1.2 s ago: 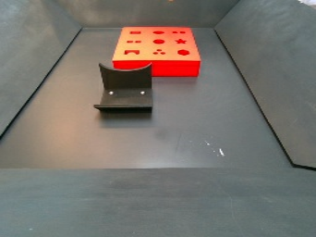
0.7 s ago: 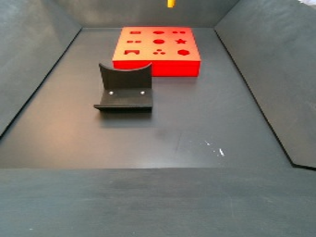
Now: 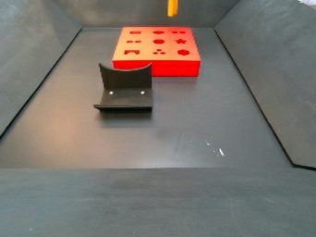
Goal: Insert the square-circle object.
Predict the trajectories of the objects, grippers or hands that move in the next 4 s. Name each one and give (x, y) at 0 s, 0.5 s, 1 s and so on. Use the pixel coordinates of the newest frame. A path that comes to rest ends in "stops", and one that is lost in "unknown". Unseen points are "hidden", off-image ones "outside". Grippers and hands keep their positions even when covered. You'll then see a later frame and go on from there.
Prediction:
yellow square-circle peg: (172, 7) (174, 9) (176, 10) (179, 12) (179, 12) (180, 13) stops

